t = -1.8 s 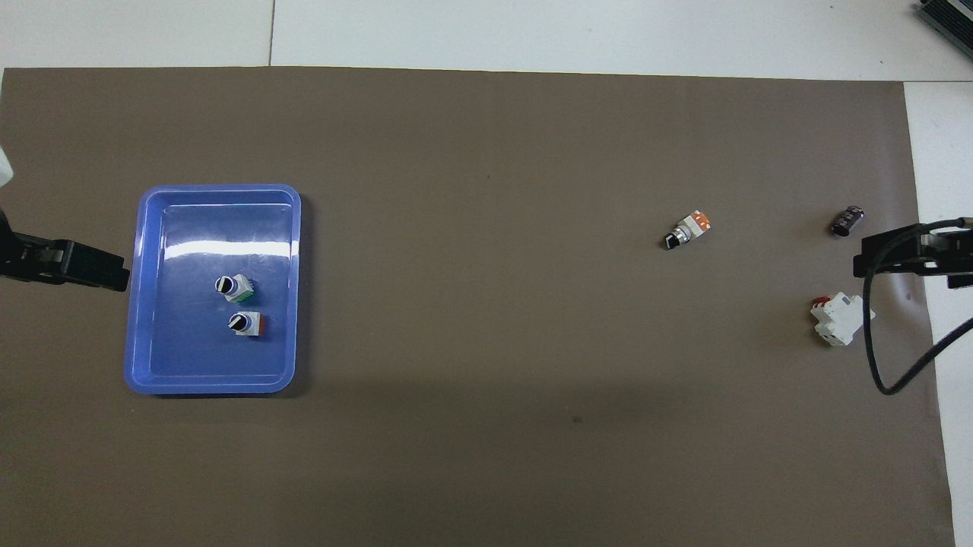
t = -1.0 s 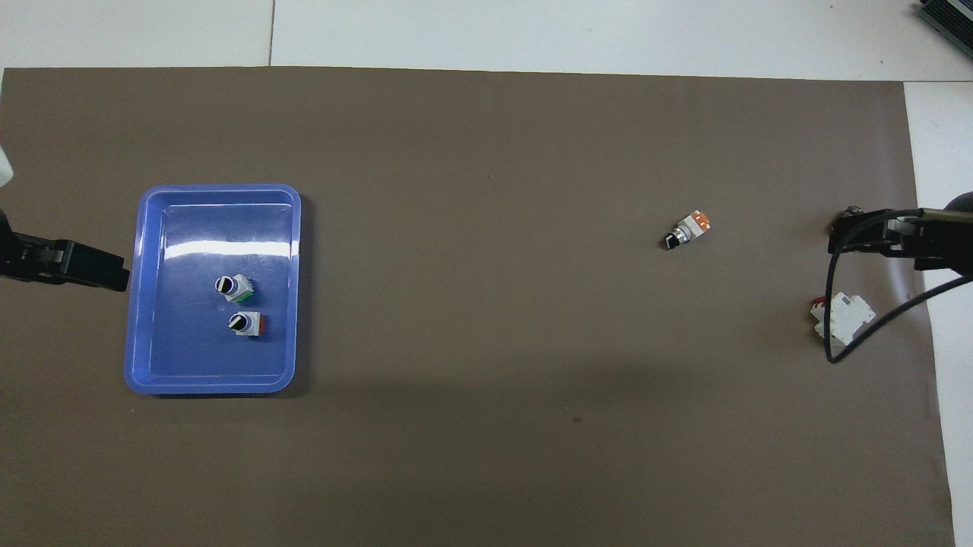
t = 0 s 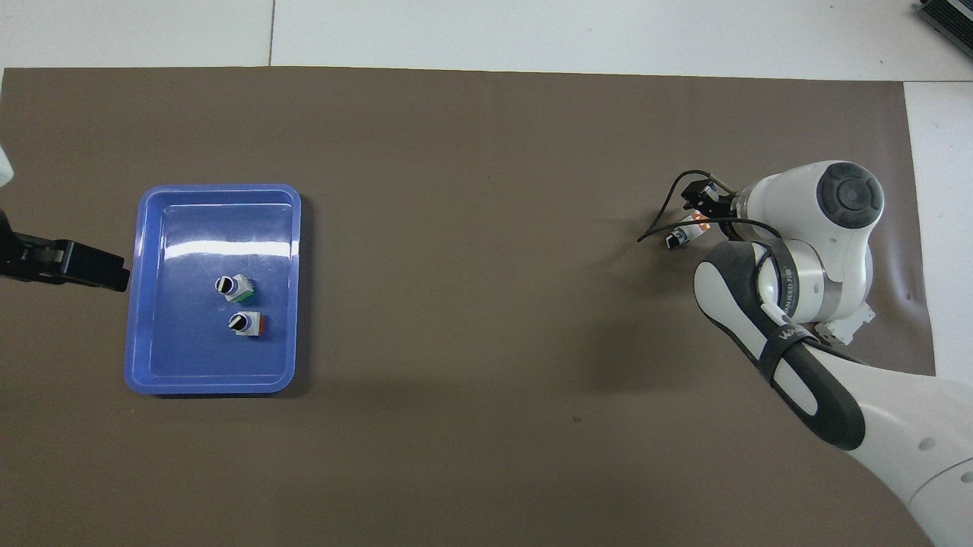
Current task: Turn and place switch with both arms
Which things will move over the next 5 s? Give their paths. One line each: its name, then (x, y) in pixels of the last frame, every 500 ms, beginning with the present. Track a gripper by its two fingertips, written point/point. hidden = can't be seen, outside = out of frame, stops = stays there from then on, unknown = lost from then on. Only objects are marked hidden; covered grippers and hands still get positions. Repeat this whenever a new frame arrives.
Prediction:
white rotary switch with orange base: (687, 229) (687, 232) (679, 238) (601, 224) (517, 216) (427, 222) (359, 228) (311, 231) (298, 232) stops
robot's left gripper: (118, 280)/(29, 271) (118, 280)/(29, 271) (118, 280)/(29, 271) (120, 280)/(30, 271) (128, 286)/(39, 276) (189, 285)/(114, 277) (262, 289)/(210, 285) (284, 285)/(246, 280) (279, 266)/(244, 261) (303, 244)/(263, 237) (293, 232)/(257, 225)
robot's right gripper: (727, 230)/(689, 196) (717, 231)/(687, 203) (692, 226)/(677, 210) (645, 214)/(633, 192) (530, 220)/(522, 191) (439, 239)/(432, 205) (371, 243)/(367, 207) (317, 249)/(318, 211) (312, 254)/(313, 217) stops

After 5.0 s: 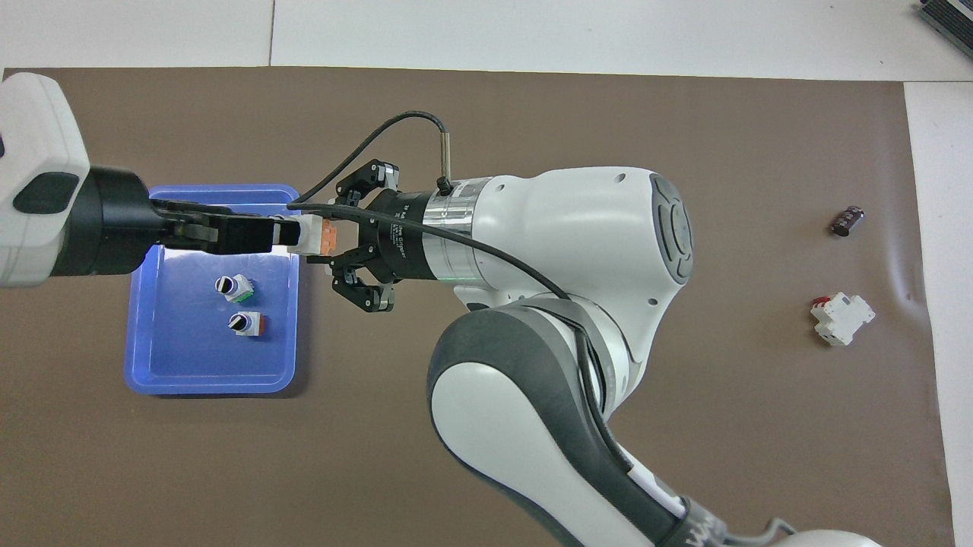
white rotary switch with orange base: (298, 232) (298, 232) (298, 233) (298, 234) (298, 235) (298, 237) (304, 237) (308, 237) (309, 237) (313, 253) (286, 267)
robot's left gripper: (293, 232)/(257, 225) (290, 220)/(253, 213) (290, 222)/(264, 216) (280, 225)/(264, 222) (274, 225)/(266, 224) (273, 227)/(266, 229) (277, 226)/(273, 234) (280, 226)/(279, 236) (280, 227)/(279, 237) (289, 244)/(288, 254) (262, 257)/(261, 267)
robot's right gripper: (312, 255)/(313, 218) (312, 255)/(313, 218) (312, 255)/(313, 217) (311, 256)/(312, 219) (311, 256)/(312, 218) (310, 258)/(311, 221) (317, 258)/(318, 221) (322, 258)/(322, 221) (322, 258)/(322, 221) (325, 270)/(325, 218) (366, 263)/(360, 177)

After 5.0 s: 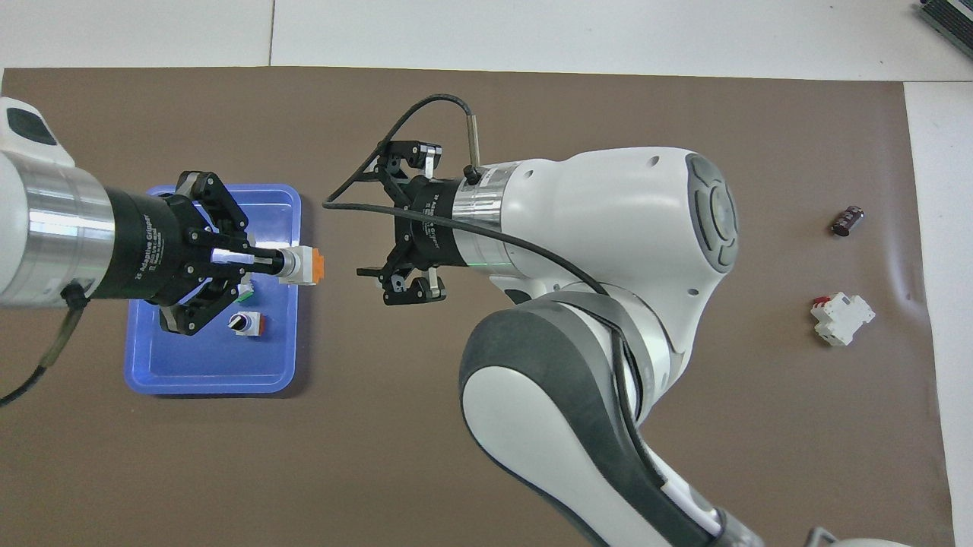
white rotary switch with orange base: (290, 264) (242, 298) (168, 328) (194, 324) (212, 319) (217, 311) stops
robot's left gripper: (265, 255)/(264, 265) (217, 291)/(214, 299) (139, 321)/(135, 327) (173, 325)/(168, 330) (196, 305)/(191, 309) (204, 305)/(197, 309) (215, 267)/(164, 279) (184, 203)/(112, 197) (176, 208)/(92, 186) (148, 262)/(64, 243) (133, 276)/(48, 259)
robot's right gripper: (360, 266)/(356, 180) (491, 272)/(451, 195) (691, 253)/(621, 211) (887, 231)/(800, 222) (927, 243)/(836, 240) (935, 248)/(845, 244) (940, 255)/(850, 250) (943, 258)/(853, 253) (962, 261)/(872, 252) (954, 260)/(864, 253) (954, 260)/(864, 253)

